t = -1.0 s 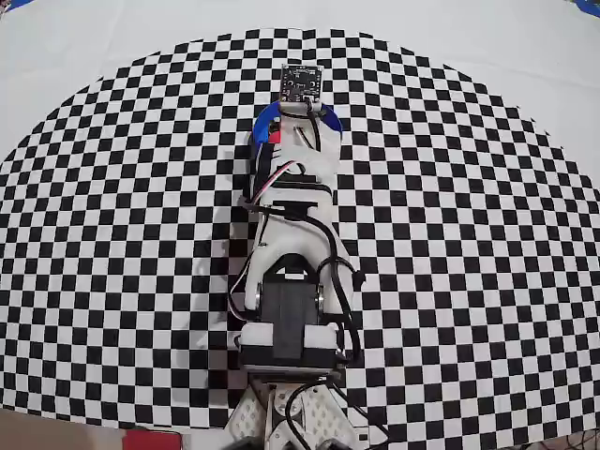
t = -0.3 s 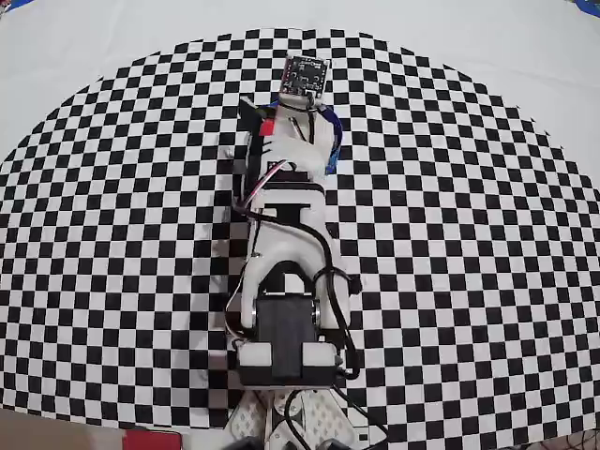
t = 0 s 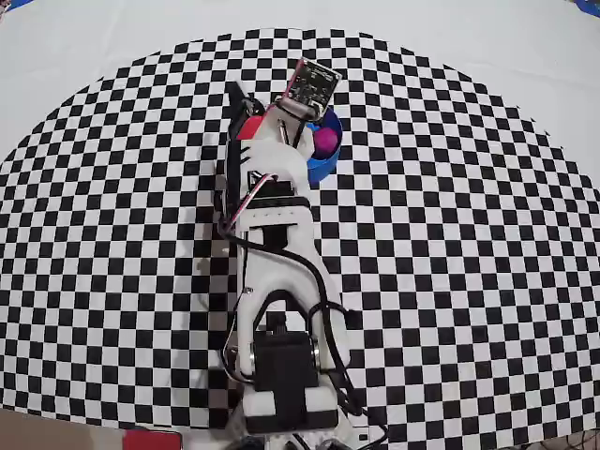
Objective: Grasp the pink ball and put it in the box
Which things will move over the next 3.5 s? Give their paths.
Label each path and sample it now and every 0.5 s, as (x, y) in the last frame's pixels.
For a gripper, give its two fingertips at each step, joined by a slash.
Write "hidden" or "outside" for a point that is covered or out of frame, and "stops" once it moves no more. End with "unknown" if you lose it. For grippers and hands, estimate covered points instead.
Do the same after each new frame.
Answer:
gripper: (279, 60)/(251, 52) (275, 90)/(275, 89) (292, 135)/(292, 134) (292, 180)/(292, 180) (293, 202)/(293, 201) stops

